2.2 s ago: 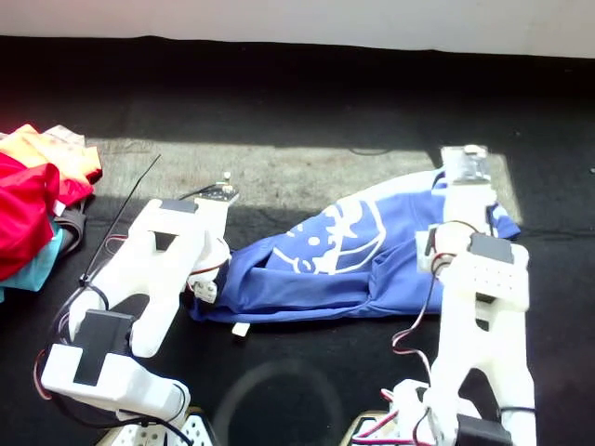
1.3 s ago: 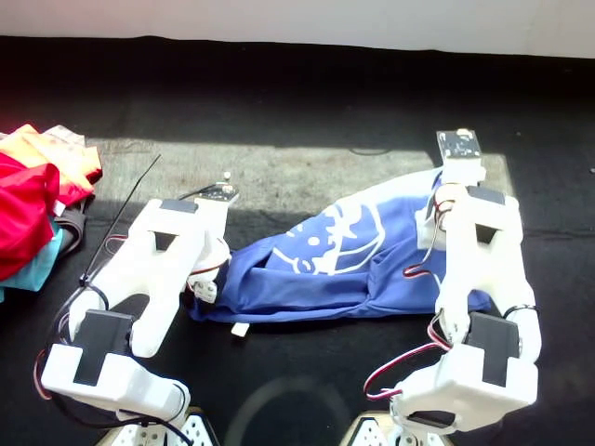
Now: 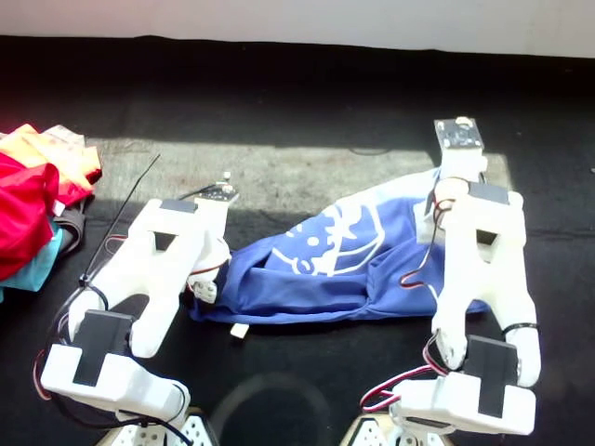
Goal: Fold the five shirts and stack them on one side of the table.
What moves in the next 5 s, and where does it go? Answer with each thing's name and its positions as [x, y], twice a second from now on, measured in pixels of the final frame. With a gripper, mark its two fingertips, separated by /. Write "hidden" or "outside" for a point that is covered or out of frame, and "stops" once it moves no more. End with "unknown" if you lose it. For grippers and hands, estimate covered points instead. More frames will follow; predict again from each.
blue T-shirt with white print: [374, 259] [374, 259] [374, 259] [374, 259] [374, 258] [375, 261] [378, 263] [379, 264] [379, 262] [380, 251] [382, 236]
left gripper: [196, 306]/[204, 308] [196, 306]/[204, 308] [196, 306]/[204, 308] [196, 306]/[204, 308] [196, 306]/[204, 308] [196, 306]/[204, 308] [196, 306]/[204, 308] [196, 306]/[204, 308] [196, 306]/[204, 308] [197, 294]/[205, 297] [199, 274]/[207, 277]
right gripper: [454, 249]/[469, 250] [452, 245]/[476, 246] [450, 250]/[476, 251] [449, 269]/[468, 269] [456, 252]/[464, 252] [450, 305]/[458, 305] [461, 334]/[469, 333] [462, 316]/[482, 316] [460, 284]/[479, 285] [468, 249]/[481, 251] [478, 206]/[491, 210]

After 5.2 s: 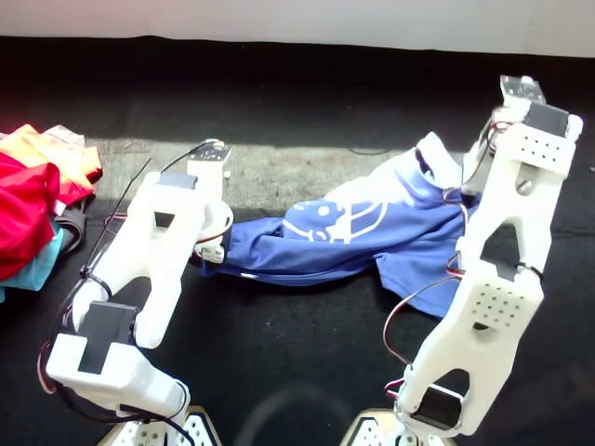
left gripper: [200, 267]/[207, 269] [198, 268]/[205, 270] [188, 289]/[225, 296] [185, 282]/[223, 295] [190, 281]/[217, 290] [195, 279]/[210, 285] [198, 278]/[206, 282] [198, 278]/[206, 282] [198, 278]/[206, 282] [196, 276]/[205, 279] [193, 260]/[202, 264]
right gripper: [482, 190]/[495, 193] [468, 260]/[495, 266] [457, 308]/[487, 314] [457, 308]/[487, 314] [453, 312]/[475, 316] [450, 315]/[464, 318] [448, 317]/[458, 319] [452, 318]/[460, 319] [455, 319]/[463, 320] [459, 310]/[467, 312] [469, 284]/[477, 286]

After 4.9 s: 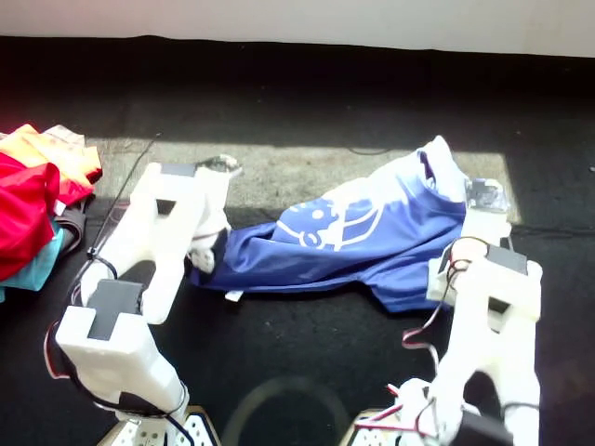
blue T-shirt with white print: [377, 234] [363, 208] [355, 190] [364, 200] [376, 211] [377, 213] [375, 215] [375, 216] [376, 215] stops
left gripper: [194, 273]/[203, 277] [189, 199]/[197, 203] [186, 154]/[193, 157] [191, 205]/[199, 208] [183, 245]/[216, 250] [226, 252]/[263, 261] [249, 265]/[285, 277] [245, 277]/[283, 288] [248, 276]/[277, 285] [256, 272]/[270, 277] [263, 273]/[271, 277]
right gripper: [464, 301]/[472, 303] [498, 208]/[506, 211] [532, 136]/[542, 139] [532, 125]/[541, 128] [526, 134]/[535, 137] [517, 133]/[526, 136] [513, 132]/[522, 135] stops

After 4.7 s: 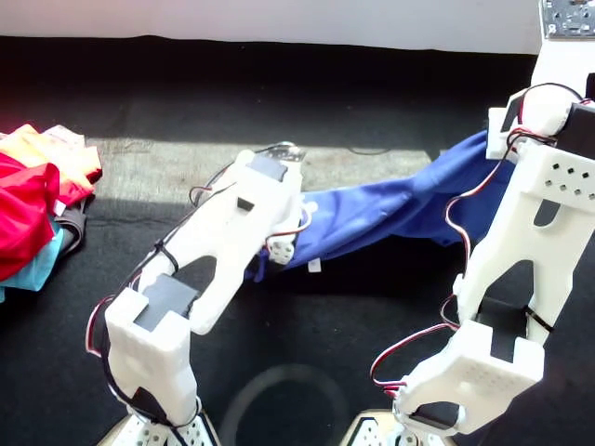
blue T-shirt with white print: [378, 212] [378, 214] [374, 210] [358, 201] [343, 192] [341, 227] [350, 257] [342, 280] [331, 263] [326, 214] [321, 165]
left gripper: [259, 270]/[267, 274] [265, 275]/[273, 279] [240, 238]/[248, 242] [171, 202]/[182, 207] [101, 166]/[116, 173] [58, 165]/[79, 172] [58, 191]/[81, 197] [44, 235]/[70, 240] [59, 215]/[81, 220] [105, 146]/[121, 149] [152, 77]/[160, 79]
right gripper: [512, 132]/[522, 135] [512, 132]/[522, 135] [514, 130]/[523, 133] [545, 109]/[553, 110] [575, 88]/[582, 87] [590, 161]/[593, 164] [592, 214]/[593, 220] [591, 240]/[593, 245] [565, 200]/[571, 203] [523, 103]/[532, 106] [482, 7]/[494, 8]

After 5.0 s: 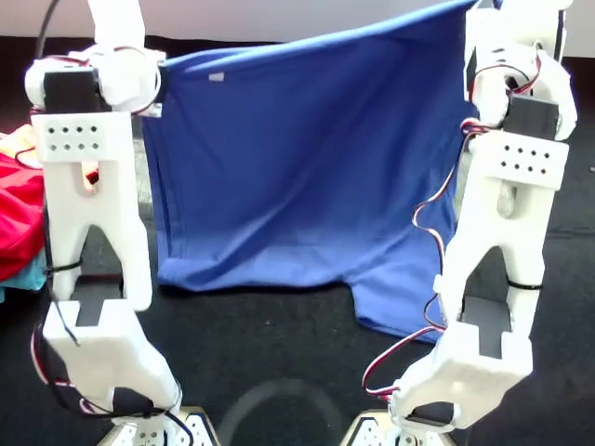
blue T-shirt with white print: [321, 165] [325, 203] [327, 216] [327, 227] [329, 233] [327, 234] [327, 234] [327, 234] [320, 223] [334, 214] [337, 213]
left gripper: [152, 77]/[160, 79] [166, 136]/[175, 138] [152, 192]/[161, 195] [150, 234]/[158, 238] [149, 263]/[156, 267] [151, 276]/[160, 280] [140, 245]/[179, 251] [157, 200]/[186, 204] [163, 186]/[173, 189] [155, 190]/[165, 192] [164, 217]/[176, 220]
right gripper: [482, 7]/[494, 8] [456, 108]/[467, 110] [454, 184]/[463, 185] [459, 230]/[469, 232] [453, 297]/[462, 299] [451, 311]/[463, 313] [450, 295]/[482, 298] [443, 215]/[477, 212] [436, 203]/[447, 203] [455, 167]/[467, 169] [465, 152]/[485, 155]

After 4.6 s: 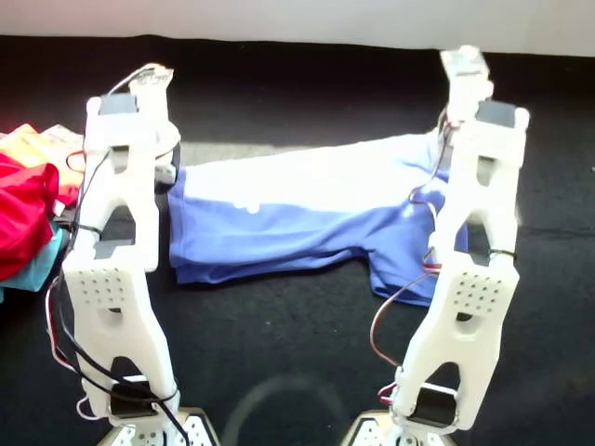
left gripper: [153, 190]/[164, 193] [167, 224]/[178, 227] [180, 257]/[193, 261] [180, 266]/[193, 269] [177, 272]/[190, 275] [173, 271]/[184, 274] stops
right gripper: [458, 160]/[471, 162] [466, 150]/[488, 154] [474, 140]/[505, 146] [469, 151]/[501, 156] [463, 178]/[495, 181] [455, 243]/[485, 243] [448, 299]/[476, 291] [446, 308]/[470, 294] [444, 314]/[462, 298] [460, 301]/[467, 297] [462, 265]/[469, 260]

